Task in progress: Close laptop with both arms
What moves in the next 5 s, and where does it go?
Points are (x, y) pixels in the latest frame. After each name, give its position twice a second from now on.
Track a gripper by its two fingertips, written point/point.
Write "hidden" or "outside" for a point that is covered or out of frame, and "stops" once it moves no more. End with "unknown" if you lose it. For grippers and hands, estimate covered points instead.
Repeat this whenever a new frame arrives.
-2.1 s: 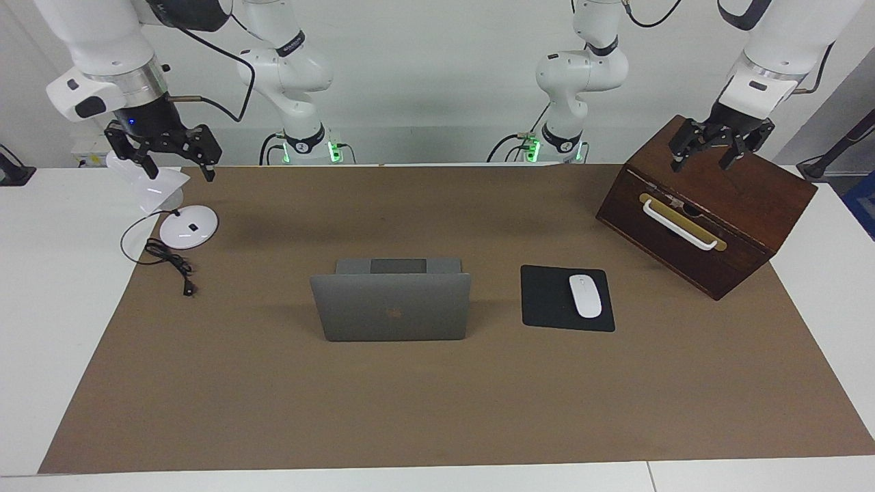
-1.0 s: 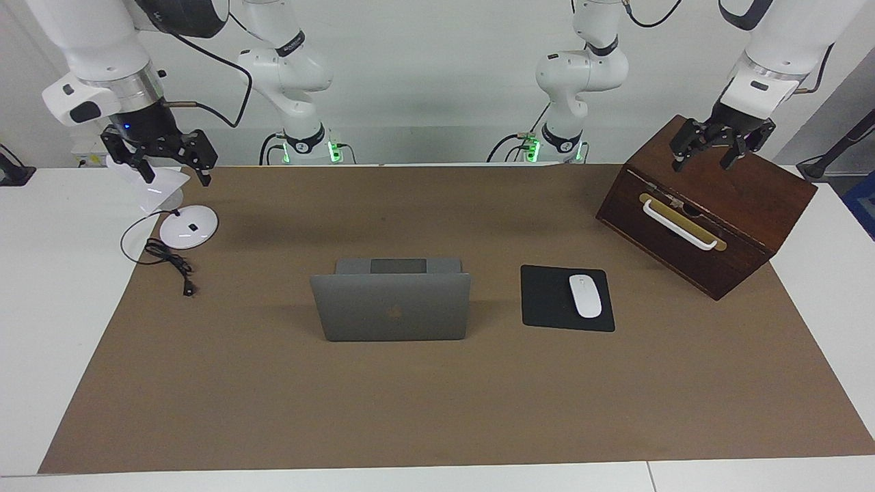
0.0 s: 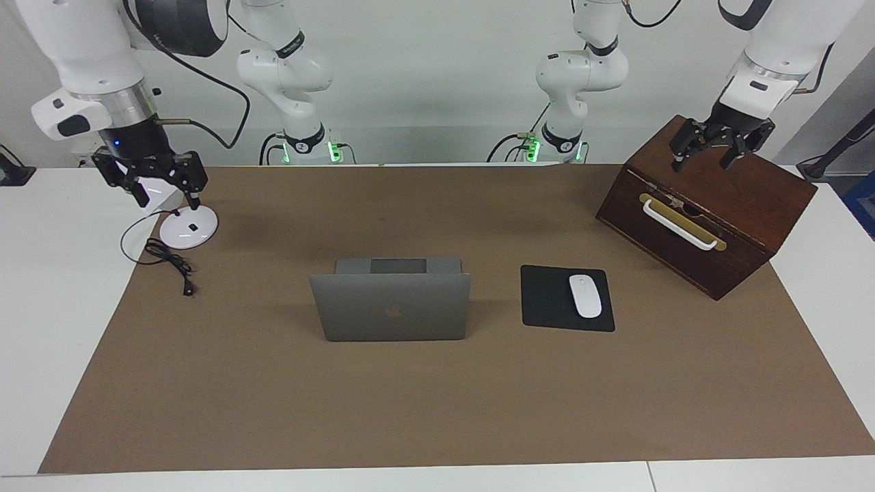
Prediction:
robot's left gripper: (679, 167)/(723, 164) (687, 171)/(709, 169) (691, 175)/(692, 175) (643, 199)/(643, 199) (576, 219)/(576, 219) (526, 231)/(526, 231) (478, 248)/(478, 248) (464, 258)/(464, 258) (453, 264)/(454, 264) (450, 268)/(450, 268) (447, 267)/(447, 267)
robot's right gripper: (146, 203)/(194, 206) (164, 270)/(182, 270) (195, 328)/(196, 328) (237, 360)/(237, 360) (284, 359)/(285, 359) (321, 352)/(322, 352) (348, 345)/(349, 345) (356, 342)/(357, 342) (356, 337)/(357, 337) (363, 328)/(363, 328) (369, 324)/(370, 324)

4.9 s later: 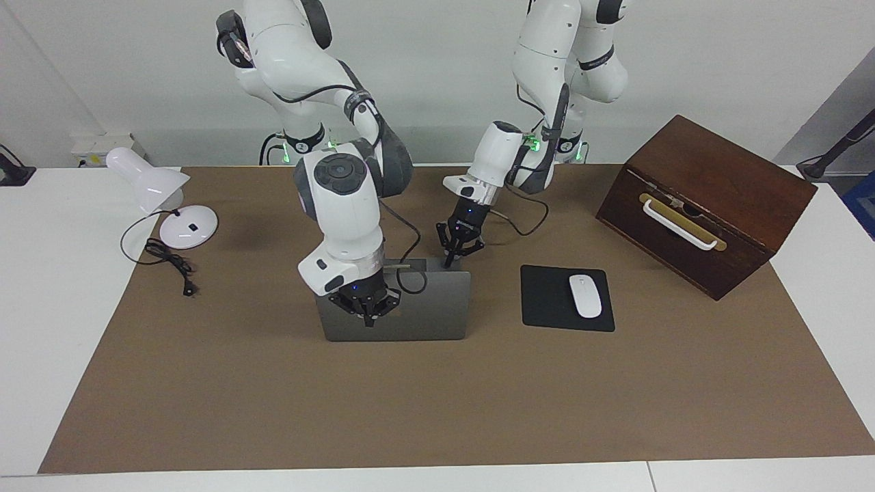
robot's right gripper: (369, 324)/(370, 324) (371, 322)/(371, 322) (376, 305)/(377, 305) (377, 290)/(378, 290) (374, 289)/(374, 289) (369, 289)/(369, 289) (369, 290)/(369, 290) (369, 291)/(369, 291) (369, 292)/(370, 292) (370, 291)/(370, 291) (367, 284)/(367, 284)

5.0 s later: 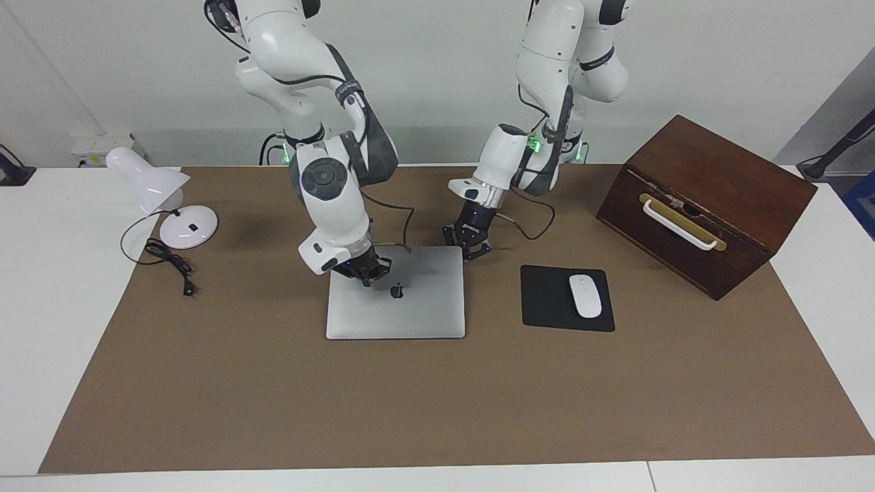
robot's left gripper: (454, 271)/(454, 271) (456, 273)/(457, 273) (463, 268)/(463, 268) (474, 239)/(475, 239) (508, 204)/(508, 205) (563, 181)/(563, 181) (626, 172)/(631, 173) (659, 160)/(698, 162) (677, 157)/(722, 159) (683, 167)/(729, 169) (672, 167)/(716, 170)
robot's right gripper: (368, 285)/(368, 285) (335, 264)/(335, 264) (251, 240)/(251, 240) (208, 230)/(227, 229) (182, 223)/(234, 221) (183, 221)/(234, 220) (179, 220)/(231, 219) (180, 220)/(231, 219) (180, 220)/(231, 219) (183, 216)/(234, 215) (185, 215)/(235, 214)

